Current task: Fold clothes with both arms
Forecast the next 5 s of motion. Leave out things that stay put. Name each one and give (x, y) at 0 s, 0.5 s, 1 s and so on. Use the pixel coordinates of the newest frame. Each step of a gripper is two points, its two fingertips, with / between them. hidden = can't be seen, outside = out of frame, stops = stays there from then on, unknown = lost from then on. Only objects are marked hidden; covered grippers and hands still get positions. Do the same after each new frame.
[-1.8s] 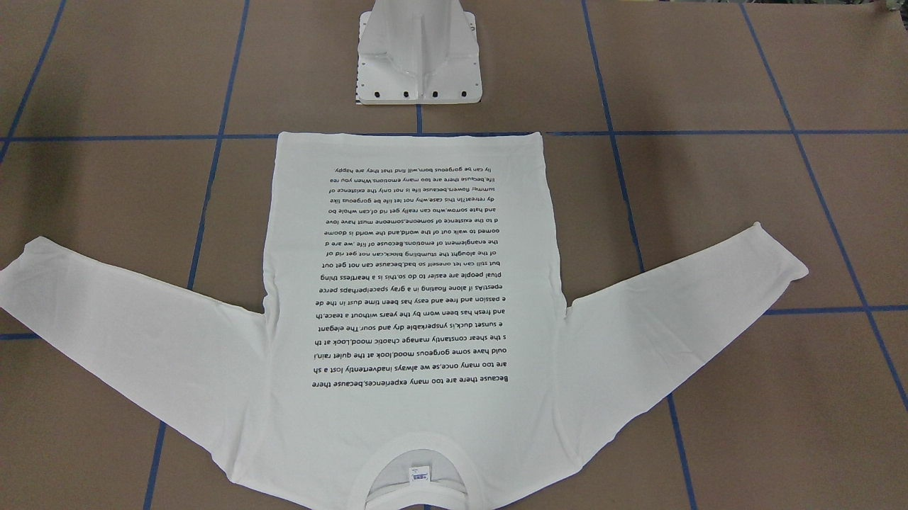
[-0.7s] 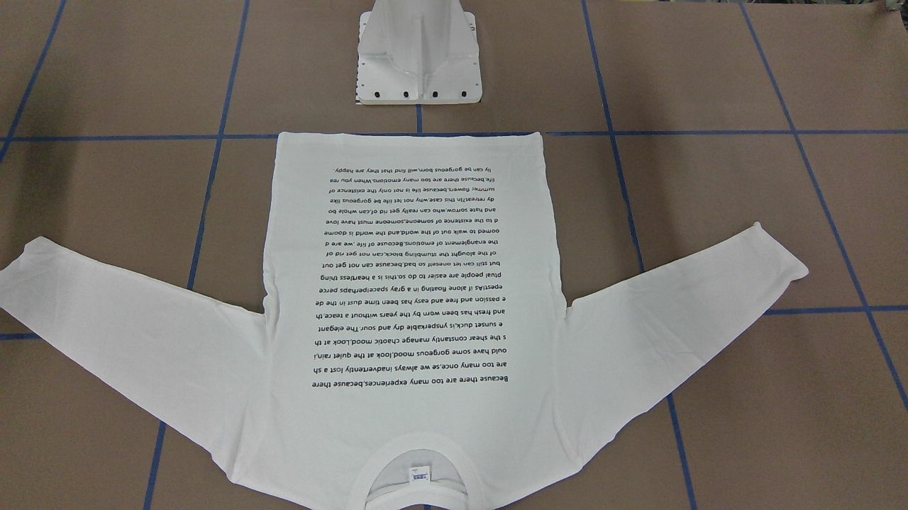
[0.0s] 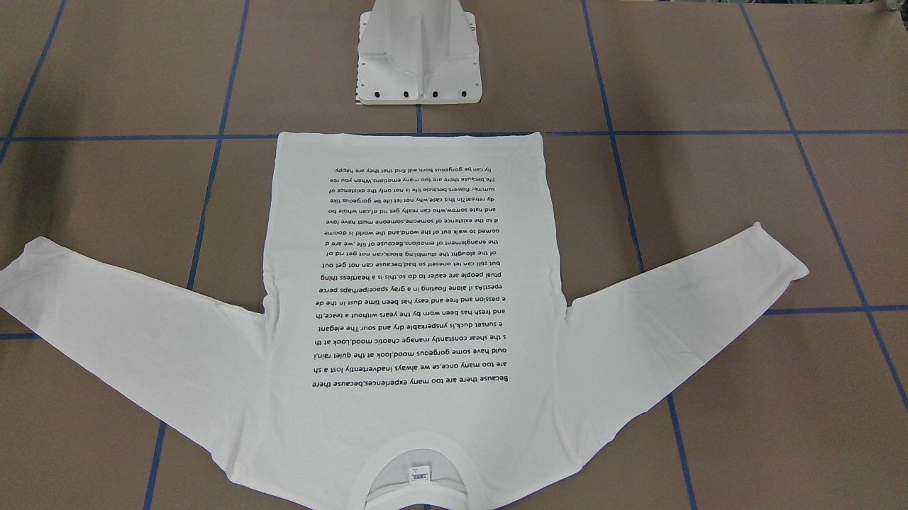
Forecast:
white long-sleeve printed shirt: (409, 337) (409, 337) (409, 337) (409, 337) (409, 337) (410, 337) (419, 338) (432, 339) (444, 339) stops
robot's left gripper: outside outside outside outside outside outside outside outside outside outside outside/(897, 154)
robot's right gripper: outside (1, 277)/outside (9, 282)/outside (12, 284)/outside outside (35, 273)/(34, 273) (189, 287)/(188, 287) (387, 303)/(386, 303) (513, 277)/(512, 277) (534, 270)/(533, 270) (552, 265)/(531, 262)

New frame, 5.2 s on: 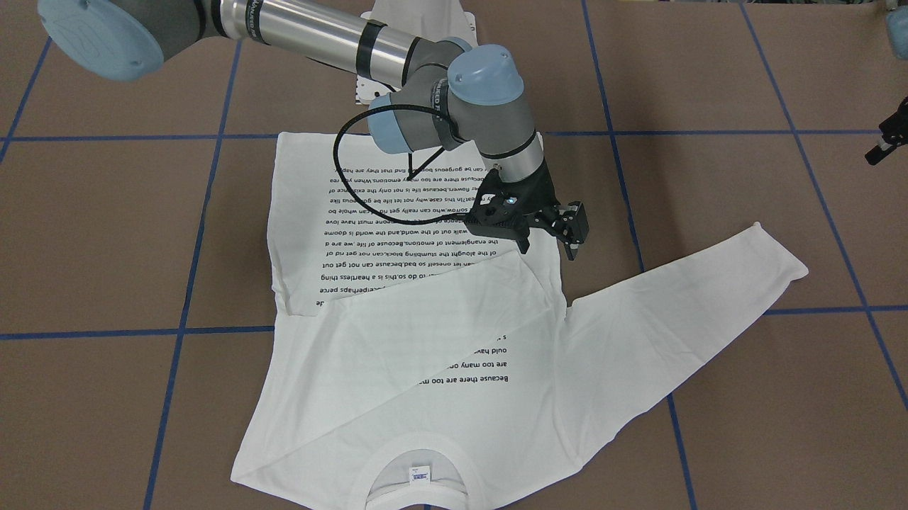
white long-sleeve printed shirt: (447, 339) (447, 339) (447, 339) (447, 339) (447, 339) (447, 339) (447, 339) (444, 339) (438, 339) (430, 338) (417, 336)
robot's left gripper: outside/(870, 162) (846, 205)/(803, 199) (821, 240)/(782, 238) (813, 255)/(777, 254) (810, 264)/(777, 264) (807, 264)/(779, 265) (798, 265)/(784, 265) (783, 265)/(782, 265) (716, 261)/(715, 261) (520, 242)/(520, 242) (357, 249)/(356, 249)
robot's right gripper: (571, 257)/(528, 252) (548, 228)/(495, 221) (496, 218)/(447, 213) (487, 219)/(438, 214) (483, 221)/(435, 215) (467, 215)/(420, 210) (411, 217)/(367, 210) (364, 220)/(321, 213) (278, 230)/(234, 224) (158, 239)/(107, 234) (74, 233)/(18, 229)

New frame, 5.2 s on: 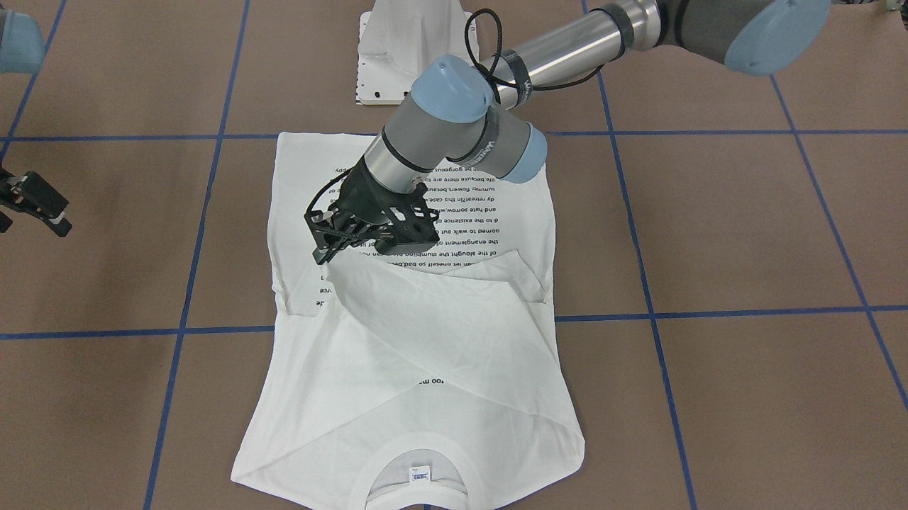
robot's left gripper: (320, 260)/(319, 260) (290, 268)/(289, 268) (288, 259)/(268, 260) (372, 222)/(338, 220) (457, 198)/(426, 192) (476, 199)/(446, 193) stops
robot's right gripper: (66, 233)/(10, 230) (63, 235)/(7, 231) (66, 232)/(12, 228) (150, 213)/(109, 209) (265, 175)/(231, 169) (303, 150)/(271, 139) (304, 148)/(275, 134) (301, 151)/(274, 137) (300, 149)/(275, 136) (292, 145)/(287, 143) (292, 141)/(291, 140)

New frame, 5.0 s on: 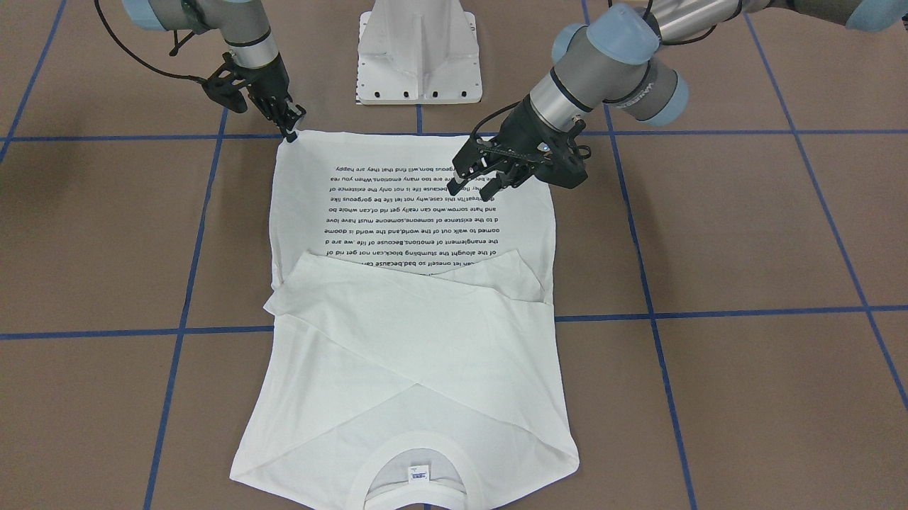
white long-sleeve printed shirt: (410, 333) (410, 333) (410, 333) (410, 333) (410, 333) (410, 333) (410, 332) (410, 311) (409, 284) (409, 271) (409, 306)
robot's left gripper: (480, 199)/(449, 192) (488, 197)/(458, 192) (518, 169)/(488, 172) (542, 140)/(515, 146) (544, 138)/(518, 145) (543, 140)/(524, 147) (532, 140)/(532, 140) (534, 117)/(534, 117) (528, 80)/(528, 80) (521, 80)/(521, 80) (519, 172)/(519, 172)
robot's right gripper: (292, 141)/(291, 141) (292, 136)/(291, 135) (290, 132)/(289, 131) (289, 132)/(288, 132) (290, 132)/(289, 131) (291, 131)/(289, 131) (293, 131)/(292, 130) (298, 116)/(296, 116) (295, 66)/(294, 66) (273, 75)/(272, 74) (262, 158)/(261, 157)

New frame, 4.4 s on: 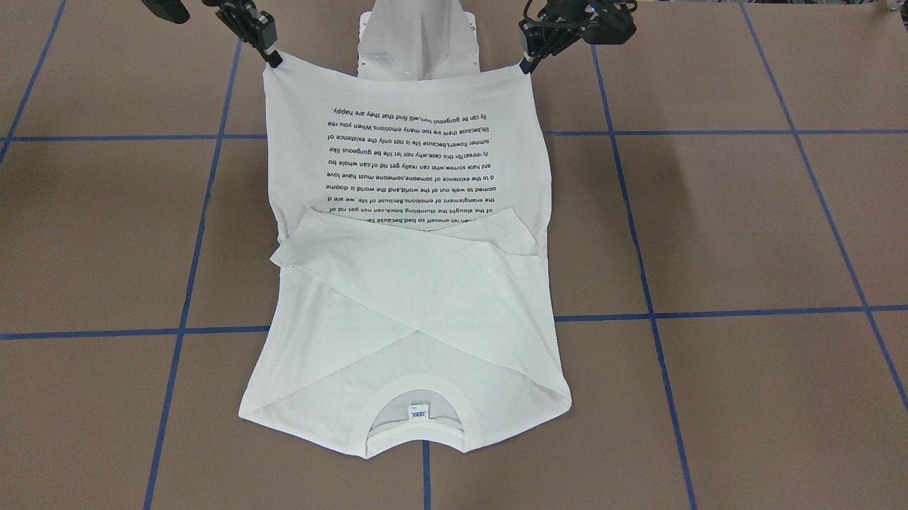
white long-sleeve printed shirt: (409, 264) (409, 299) (409, 325) (409, 331) (409, 337) (409, 341) stops
robot's left gripper: (523, 74)/(523, 74) (516, 147)/(516, 147) (533, 255)/(533, 255) (554, 340)/(554, 340) (561, 378)/(560, 378) (564, 384)/(564, 384) (572, 387)/(572, 387) (621, 393)/(611, 395) stops
robot's right gripper: (278, 67)/(277, 66) (263, 137)/(262, 136) (251, 225)/(249, 224) (239, 320)/(237, 319) (242, 375)/(240, 373) (245, 389)/(243, 388) (246, 392)/(244, 391) (265, 398)/(240, 380) (263, 317)/(238, 297) (288, 278)/(268, 258) (292, 263)/(273, 245)

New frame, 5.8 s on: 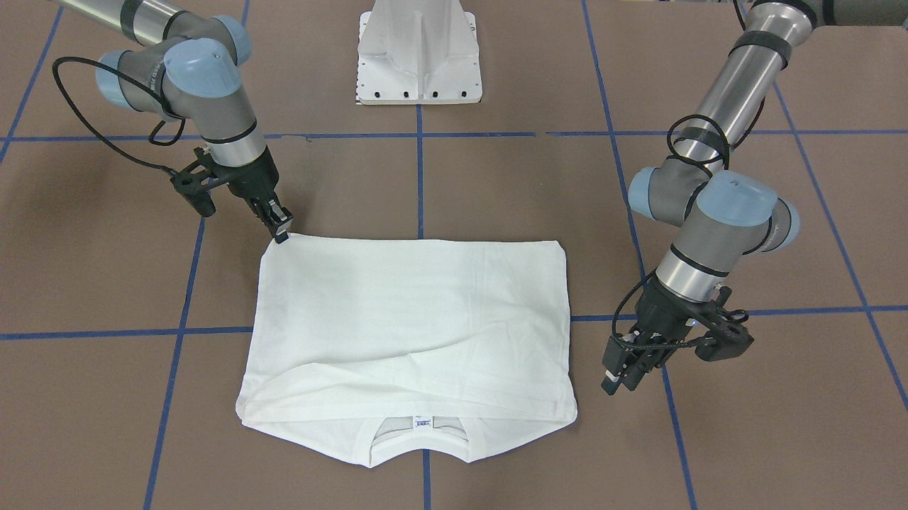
white long-sleeve printed shirt: (410, 344) (382, 275) (355, 205) (348, 186) (348, 184) (348, 182) (382, 217) (413, 274) (425, 296) stops
robot's left gripper: (625, 388)/(606, 392) (598, 343)/(579, 345) (558, 223)/(539, 223) (518, 177)/(496, 182) (487, 169)/(464, 176) (479, 186)/(474, 188) (504, 236)/(503, 236) (519, 353)/(518, 354) (536, 389)/(511, 398) (561, 354)/(535, 359) (579, 335)/(554, 340)
robot's right gripper: (283, 240)/(282, 240) (294, 149)/(294, 149) (315, 62)/(315, 62) (321, 41)/(316, 38) (329, 58)/(299, 41) (325, 71)/(292, 50) (325, 76)/(292, 55) (329, 85)/(297, 65) (332, 127)/(302, 108) (353, 160)/(320, 144) (378, 162)/(344, 147)

